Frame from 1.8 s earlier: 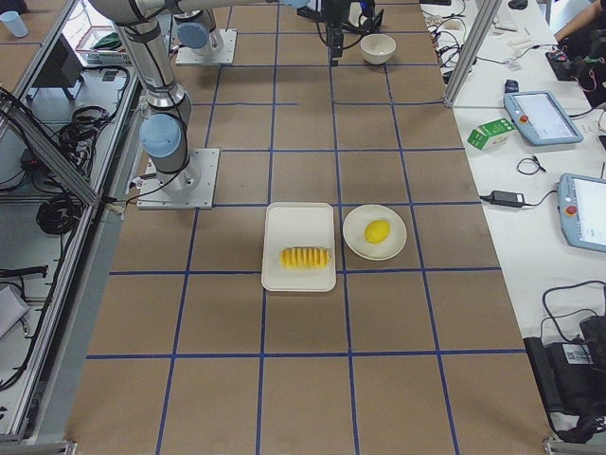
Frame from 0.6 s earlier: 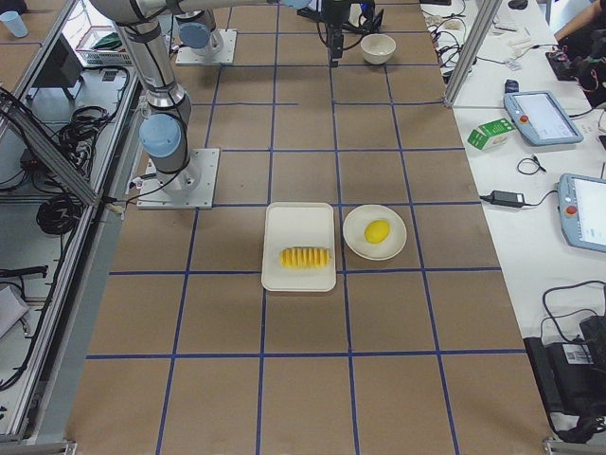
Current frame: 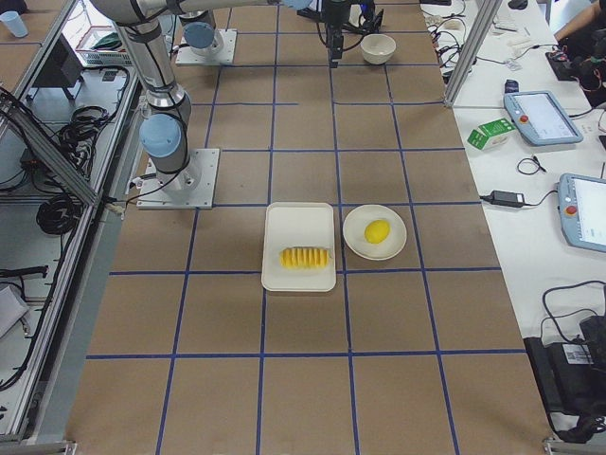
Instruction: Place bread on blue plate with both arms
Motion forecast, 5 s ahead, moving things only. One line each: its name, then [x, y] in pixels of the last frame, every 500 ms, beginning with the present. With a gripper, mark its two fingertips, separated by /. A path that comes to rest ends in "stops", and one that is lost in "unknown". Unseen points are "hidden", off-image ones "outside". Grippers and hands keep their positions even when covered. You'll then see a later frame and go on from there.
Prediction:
ridged yellow bread: [305, 257] [305, 257] [305, 257] [305, 257] [305, 257] [305, 257] [305, 257] [306, 258] [307, 257] [309, 254] [311, 244]
robot's right gripper: [330, 50]/[334, 69] [330, 54]/[333, 74] [326, 84]/[327, 105] [315, 151]/[316, 175] [299, 221]/[301, 245] [297, 247]/[299, 273] [304, 248]/[306, 274] [307, 248]/[308, 272] [308, 253]/[309, 268] [310, 252]/[311, 262] [312, 241]/[313, 250]

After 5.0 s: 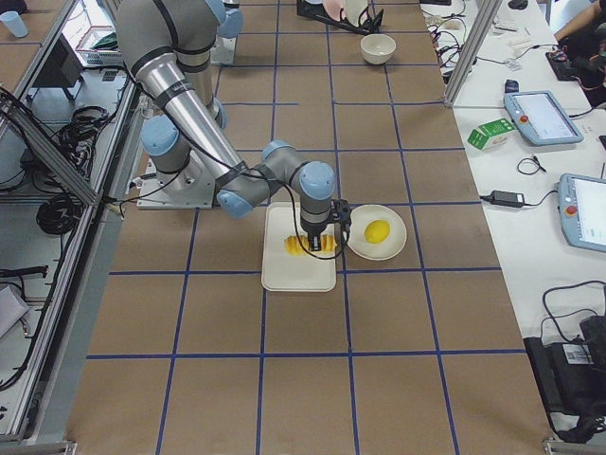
ridged yellow bread: [311, 245] [312, 228] [320, 194] [328, 157] [335, 124] [334, 113] [334, 102] [333, 96] [332, 91] [336, 95] [339, 100]
blue plate: hidden hidden hidden hidden [335, 9] [338, 40] [340, 71] [341, 89] [342, 98] [341, 101] [340, 103]
robot's left gripper: outside outside outside outside outside [346, 38]/[347, 39] [345, 64]/[345, 65] [345, 80]/[345, 80] [343, 84]/[345, 85] [345, 75]/[351, 78] [350, 44]/[358, 51]
robot's right gripper: [312, 241]/[313, 251] [315, 218]/[316, 228] [319, 182]/[320, 191] [325, 144]/[326, 152] [338, 120]/[339, 128] [339, 102]/[340, 110] [337, 99]/[338, 107] [332, 90]/[333, 98] [335, 88]/[336, 95] [342, 91]/[342, 99] [341, 95]/[340, 104]

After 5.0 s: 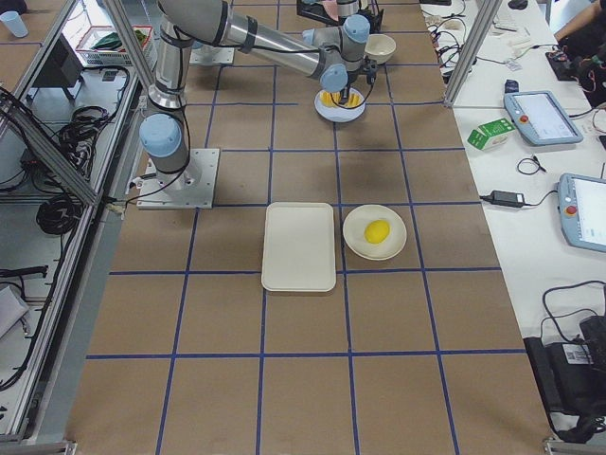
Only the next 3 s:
robot's left gripper: [350, 45]/[358, 53] [344, 8]/[351, 20] outside outside outside stops
robot's right gripper: [341, 95]/[341, 104] [341, 89]/[340, 107] [351, 81]/[351, 100] [341, 67]/[343, 86] [330, 55]/[333, 74] stops

